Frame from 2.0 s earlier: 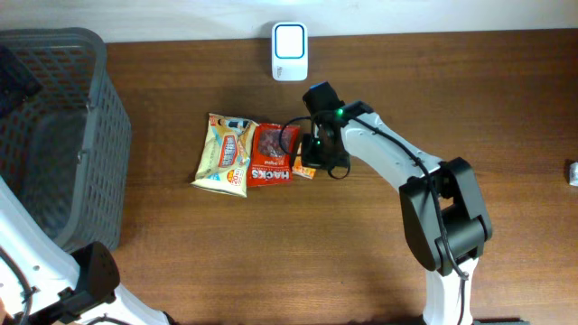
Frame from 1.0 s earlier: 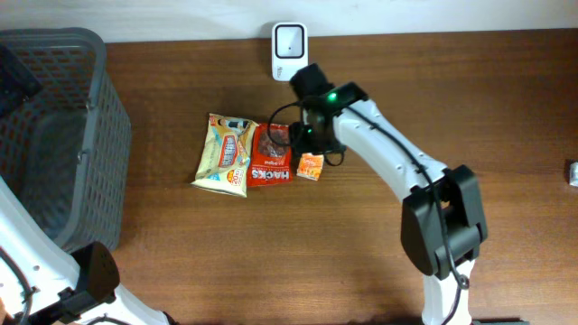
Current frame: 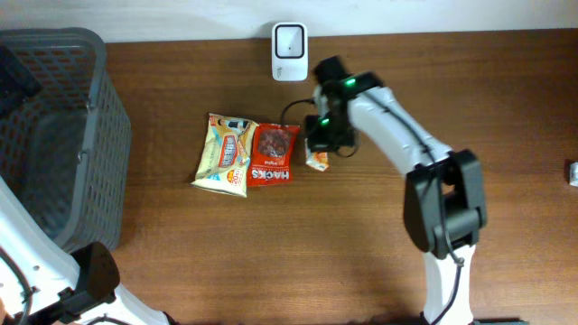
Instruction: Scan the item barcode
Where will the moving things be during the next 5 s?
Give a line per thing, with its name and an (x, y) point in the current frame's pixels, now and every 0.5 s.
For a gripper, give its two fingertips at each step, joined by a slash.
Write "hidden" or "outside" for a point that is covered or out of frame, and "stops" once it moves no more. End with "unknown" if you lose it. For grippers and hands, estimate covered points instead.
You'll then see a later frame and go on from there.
small orange tissue pack: (317, 156) (331, 161) (349, 163) (348, 164) (342, 165) (341, 165) (340, 164) (323, 98) (305, 30) (301, 25) hidden
robot's right gripper: (313, 149)/(314, 149) (349, 159)/(351, 160) (366, 154)/(379, 162) (347, 162)/(361, 162) (336, 162)/(353, 164) (340, 158)/(353, 160) (347, 164)/(349, 164) (337, 105)/(337, 105) (297, 34)/(297, 34) (305, 35)/(306, 35) (295, 41)/(295, 41)

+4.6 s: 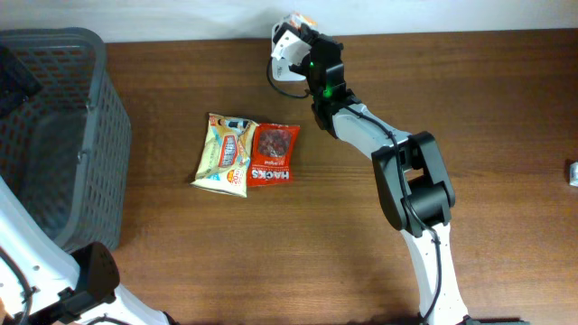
small orange tissue pack: (300, 23) hidden hidden (556, 144) (561, 159) stops
red Hacks candy bag: (272, 155) (272, 155) (272, 155) (272, 155) (272, 155) (272, 155) (275, 155) (290, 153) (394, 93) (339, 131) (325, 162)
robot's right gripper: (305, 30)/(305, 29) (299, 40)/(299, 40) (493, 55)/(493, 55) (574, 144)/outside (491, 93)/(507, 123) (307, 138)/(336, 136) (261, 163)/(294, 161) (302, 160)/(303, 160) (387, 123)/(387, 123) (335, 154)/(337, 154) (301, 169)/(324, 161)

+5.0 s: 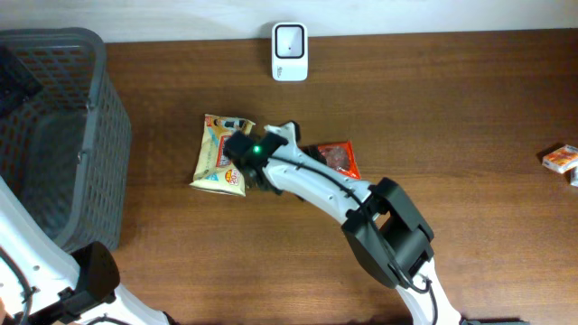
red Hacks candy bag: (325, 162) (325, 162) (336, 156) (325, 154) (331, 127) (359, 146) (359, 146) (359, 146) (359, 153) stops
robot's right gripper: (301, 169)/(324, 161) (279, 208)/(303, 175) (323, 170)/(333, 161) (302, 145)/(303, 145) (338, 122)/(338, 122) (397, 141)/(411, 145) (362, 151)/(362, 151) (379, 131)/(387, 132) (372, 158)/(375, 159) (345, 150)/(355, 151) (380, 123)/(419, 134)

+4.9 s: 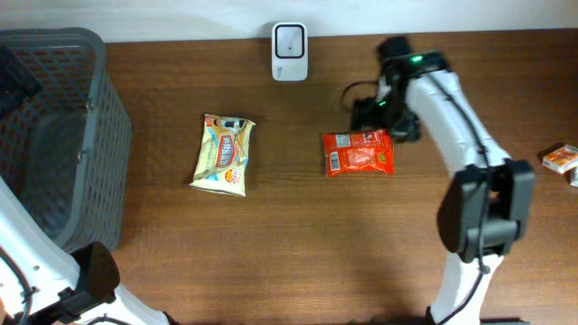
red Hacks candy bag: (359, 153) (356, 153) (340, 150) (329, 148) (328, 147) (328, 146) (329, 143) (331, 140) (349, 139) (379, 139) (407, 147)
robot's right gripper: (356, 131)/(394, 139) (362, 149)/(392, 159) (380, 165)/(387, 169) (330, 149)/(356, 169) (345, 150)/(376, 170) (304, 169)/(315, 169) (336, 172)/(336, 172) (347, 150)/(370, 161) (328, 131)/(348, 160) (356, 139)/(356, 139) (429, 123)/(430, 123)

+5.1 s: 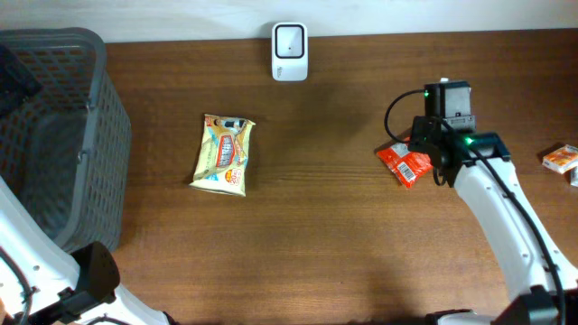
red Hacks candy bag: (411, 156) (408, 149) (397, 144) (388, 146) (375, 172) (356, 170) (346, 170) (337, 170) (327, 171) stops
robot's right gripper: (432, 130)/(436, 131) (407, 140)/(431, 164) (437, 137)/(438, 137) (387, 153)/(393, 152) (380, 148)/(389, 149) (365, 172)/(365, 172) (355, 170)/(356, 170) (347, 144)/(385, 150) (302, 180)/(332, 190) (338, 154)/(373, 165) (343, 135)/(367, 134)

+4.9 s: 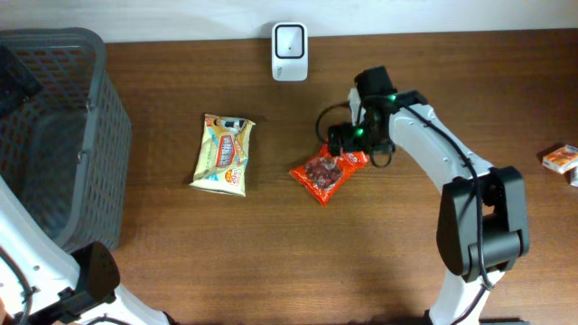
red Hacks candy bag: (328, 171) (326, 173) (326, 178) (323, 176) (320, 174) (310, 167) (304, 162) (295, 172) (291, 178) (290, 174) (283, 163)
robot's right gripper: (331, 149)/(367, 147) (355, 161)/(360, 161) (338, 162)/(371, 152) (326, 192)/(342, 157) (320, 180)/(326, 172) (294, 157)/(322, 154) (303, 172)/(320, 157) (287, 132)/(287, 132) (287, 169)/(310, 159) (295, 183)/(299, 180) (284, 150)/(284, 150)

